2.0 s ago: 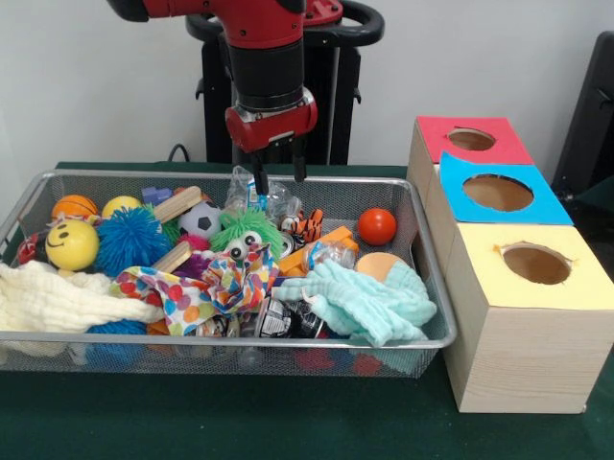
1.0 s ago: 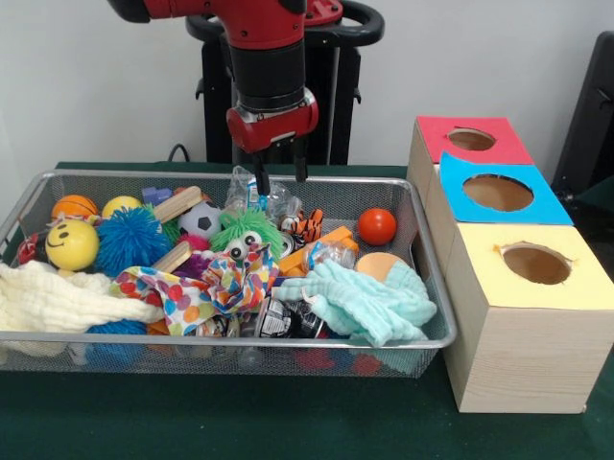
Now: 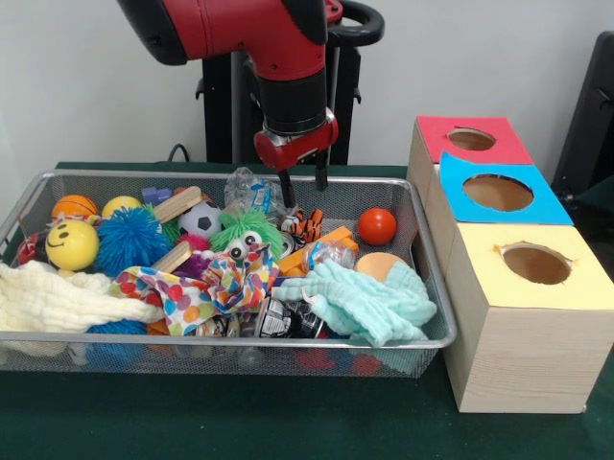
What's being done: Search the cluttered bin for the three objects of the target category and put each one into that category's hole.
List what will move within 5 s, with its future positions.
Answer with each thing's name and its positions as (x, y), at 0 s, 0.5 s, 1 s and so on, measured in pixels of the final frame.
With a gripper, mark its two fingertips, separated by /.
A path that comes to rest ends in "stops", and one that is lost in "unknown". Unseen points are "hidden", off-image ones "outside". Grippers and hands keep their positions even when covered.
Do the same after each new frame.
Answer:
gripper: (319, 191)/(297, 204) (318, 192)/(296, 205) (318, 192)/(296, 205) (318, 192)/(296, 205) (318, 192)/(296, 205) (319, 199)/(296, 212) (321, 208)/(298, 221) (322, 211)/(299, 224) (321, 211)/(297, 224) (314, 209)/(289, 222) (325, 216)/(302, 229)

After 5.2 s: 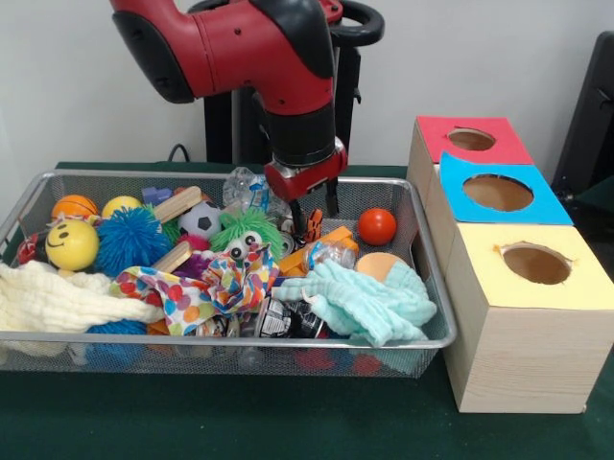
gripper: (331, 217)/(309, 231) (334, 219)/(313, 233) (333, 219)/(312, 233) (322, 220)/(300, 234) (312, 221)/(289, 234) (312, 221)/(289, 234) (312, 221)/(289, 234) (300, 228)/(300, 228) (298, 228)/(298, 228) (298, 228)/(298, 228) (309, 223)/(291, 234)

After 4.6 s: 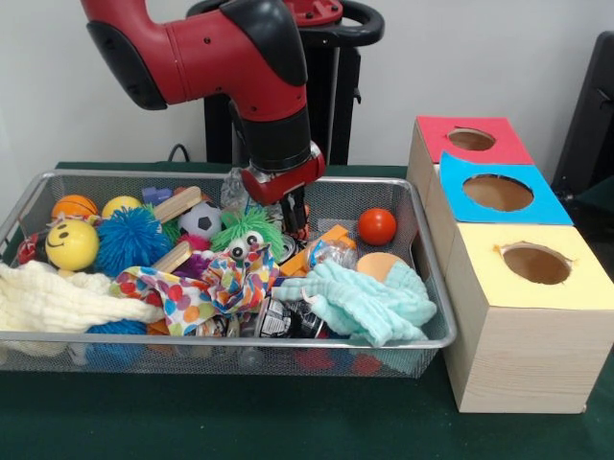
gripper: (299, 228)/(299, 228) (311, 221)/(289, 235) (312, 221)/(290, 235) (315, 223)/(293, 237) (317, 224)/(295, 238) (316, 225)/(296, 238) (309, 234)/(309, 234) (309, 234)/(309, 234) (308, 234)/(308, 234) (298, 232)/(298, 232) (271, 218)/(271, 218)

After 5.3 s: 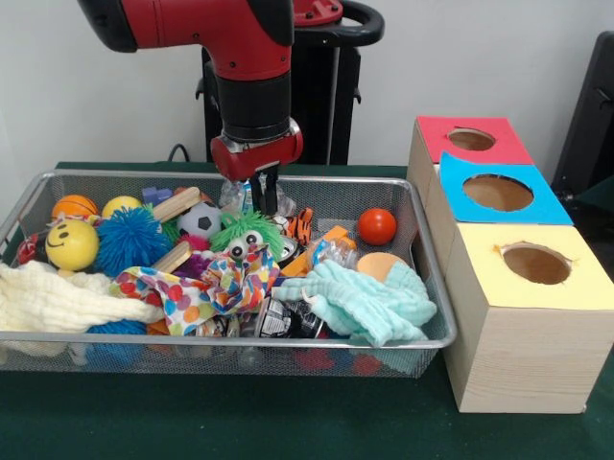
gripper: (267, 214)/(265, 215) (279, 209)/(253, 220) (281, 211)/(255, 222) (294, 227)/(272, 239) (298, 232)/(277, 244) (298, 233)/(276, 244) (291, 225)/(268, 236) (268, 190)/(243, 199) (273, 185)/(248, 195) (296, 186)/(274, 196) (293, 187)/(271, 197)

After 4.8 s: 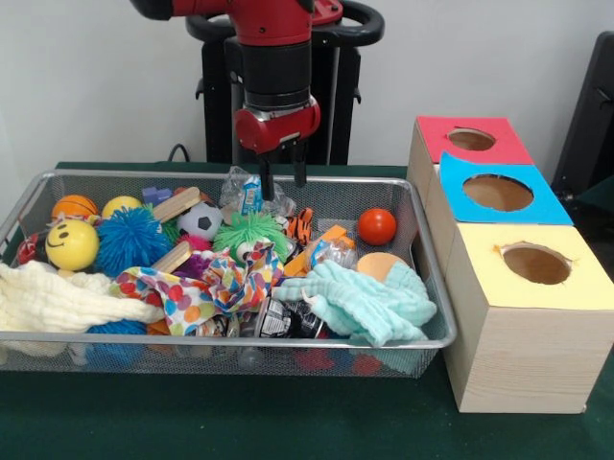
gripper: (296, 186)/(274, 197) (292, 188)/(270, 198) (295, 193)/(274, 203) (301, 189)/(282, 199) (310, 189)/(293, 199) (302, 189)/(283, 198) (280, 185)/(258, 193) (274, 176)/(252, 184) (296, 176)/(277, 184) (306, 175)/(288, 183) (308, 176)/(290, 185)

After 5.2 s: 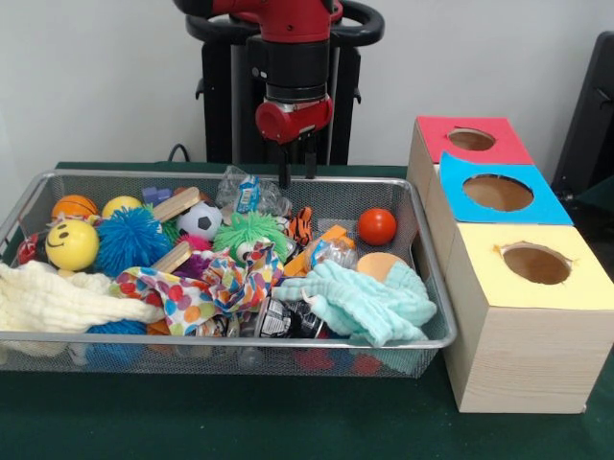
gripper: (308, 176)/(290, 185) (308, 176)/(290, 185) (308, 177)/(289, 185) (306, 176)/(286, 185) (306, 177)/(285, 185) (306, 177)/(284, 186) (299, 162)/(274, 170) (300, 150)/(275, 158) (312, 151)/(288, 159) (301, 149)/(277, 157) (291, 145)/(269, 154)

